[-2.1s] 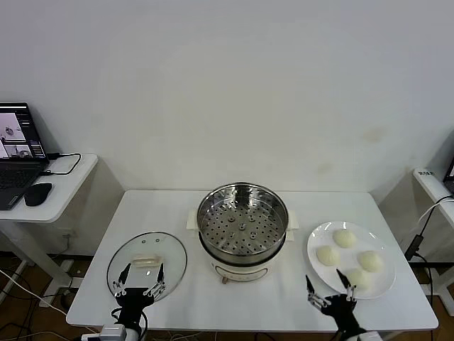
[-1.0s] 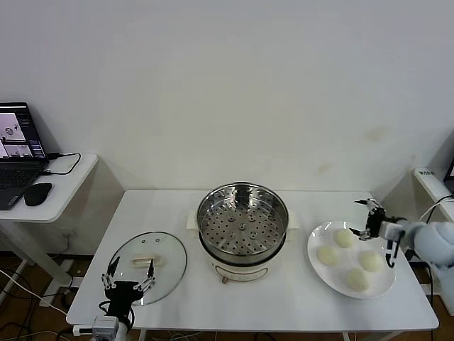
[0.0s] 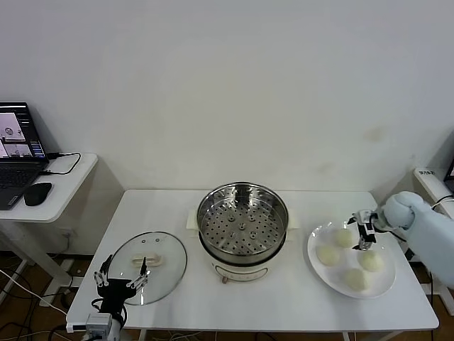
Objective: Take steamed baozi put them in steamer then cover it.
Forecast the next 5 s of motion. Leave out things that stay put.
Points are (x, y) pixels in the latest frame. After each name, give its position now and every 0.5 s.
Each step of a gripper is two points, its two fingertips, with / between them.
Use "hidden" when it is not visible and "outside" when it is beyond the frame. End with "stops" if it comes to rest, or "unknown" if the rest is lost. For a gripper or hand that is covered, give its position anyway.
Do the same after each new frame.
white baozi: (344, 238) (344, 238) (346, 235) (341, 216) (299, 186) (251, 191) (236, 202) stops
robot's left gripper: (111, 256)/(144, 258) (111, 256)/(144, 258) (110, 255)/(143, 257) (112, 255)/(144, 257) (110, 250)/(143, 251) (104, 249)/(137, 250) stops
robot's right gripper: (346, 227)/(350, 250) (345, 231)/(348, 248) (347, 230)/(349, 242) (334, 199)/(336, 212) (278, 175)/(283, 190) (238, 191)/(248, 202) (230, 200)/(242, 207) (231, 196)/(252, 207) (257, 181)/(272, 205) (319, 209)/(327, 237) (341, 236)/(348, 263)

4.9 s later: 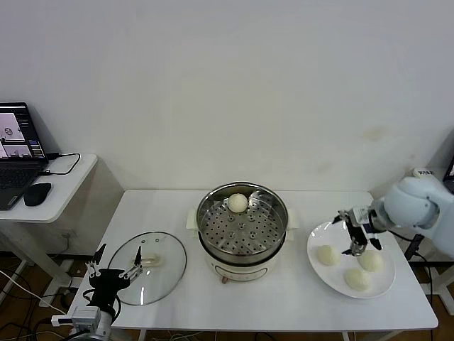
white baozi: (328, 255) (328, 255) (328, 255) (327, 255) (328, 252) (320, 232) (292, 189) (235, 199) (218, 218) stops
robot's right gripper: (339, 232)/(346, 260) (342, 244)/(348, 270) (332, 244)/(337, 269) (329, 247)/(333, 267) (331, 248)/(334, 262) (330, 220)/(332, 234) (279, 180)/(280, 196) (234, 198)/(234, 213) (221, 213)/(221, 228) (225, 198)/(225, 223) (281, 194)/(287, 222)

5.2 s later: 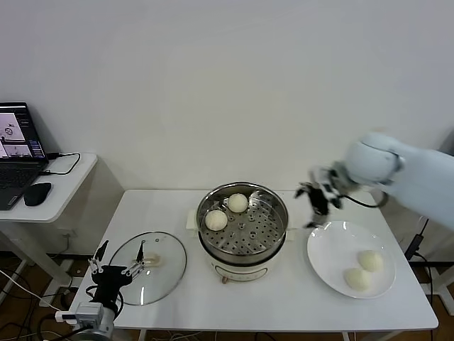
white baozi: (358, 279) (358, 279) (359, 279) (358, 277) (357, 273) (350, 248) (313, 204) (262, 200) (237, 229) (236, 237) (236, 237)
robot's left gripper: (108, 242)/(141, 245) (108, 243)/(142, 246) (105, 246)/(138, 248) (104, 248)/(137, 250) (104, 248)/(137, 250) (103, 244)/(137, 246) (103, 241)/(137, 243) (97, 242)/(132, 243) (95, 242)/(131, 243) (95, 242)/(130, 243) (97, 238)/(131, 240)
robot's right gripper: (312, 208)/(320, 236) (362, 248)/(372, 278) (362, 263)/(372, 292) (357, 267)/(364, 292) (356, 271)/(361, 288) (351, 238)/(353, 254) (306, 180)/(308, 197) (248, 198)/(256, 214) (231, 225)/(244, 236) (227, 225)/(250, 240) (266, 197)/(282, 223)

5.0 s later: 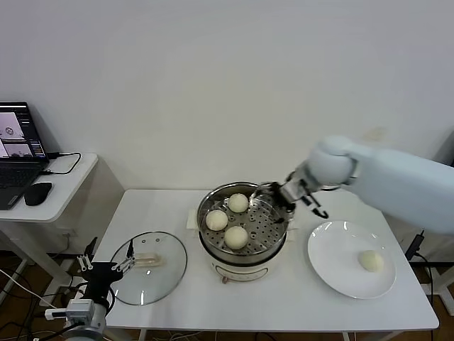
white baozi: (370, 261) (370, 261) (370, 261) (372, 261) (370, 259) (367, 244) (355, 220) (304, 187) (261, 198) (258, 212) (258, 216)
robot's right gripper: (266, 197)/(282, 223) (344, 209)/(349, 237) (375, 235)/(377, 261) (377, 247)/(378, 272) (374, 251)/(374, 271) (372, 252)/(372, 266) (360, 210)/(359, 225) (298, 175)/(296, 191) (266, 196)/(264, 211) (264, 207)/(262, 223) (268, 192)/(263, 217)

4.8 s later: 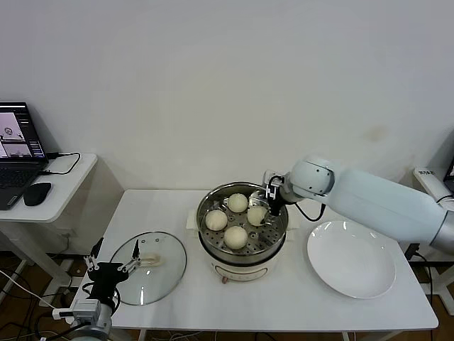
glass lid with cream handle: (147, 268) (147, 268) (147, 268) (147, 268) (147, 268) (147, 268) (147, 268) (147, 268) (144, 266) (135, 256) (117, 220)
robot's left gripper: (103, 239)/(137, 241) (104, 238)/(138, 240) (109, 237)/(142, 239) (113, 237)/(143, 246) (119, 251)/(134, 268) (132, 251)/(137, 269) (137, 241)/(141, 259) (141, 233)/(145, 250) (142, 236)/(145, 245) (134, 232)/(135, 233) (109, 193)/(111, 195)
robot's right gripper: (266, 200)/(262, 223) (278, 181)/(268, 206) (299, 154)/(275, 173) (364, 197)/(335, 200) (392, 235)/(361, 233) (399, 250)/(368, 247) (400, 256)/(368, 252) (397, 258)/(365, 255) (394, 259)/(362, 256) (391, 255)/(360, 253) (389, 254)/(357, 253)

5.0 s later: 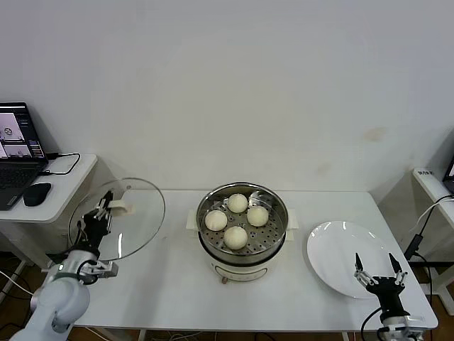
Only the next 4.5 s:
glass lid with cream handle: (117, 220) (165, 202) (195, 206) (224, 211) (242, 215) (242, 218) stops
robot's left gripper: (109, 193)/(111, 195) (154, 173)/(155, 175) (211, 177)/(211, 179) (237, 179)/(237, 181) (241, 184)/(241, 186) (242, 188)/(242, 190) (243, 189)/(243, 191) (242, 185)/(243, 195) (227, 191)/(233, 214) (165, 208)/(196, 226)
robot's right gripper: (389, 254)/(357, 253) (380, 257)/(349, 257) (367, 257)/(337, 258) (362, 258)/(332, 259) (359, 259)/(329, 260) (357, 259)/(327, 261) (355, 259)/(326, 261) stops

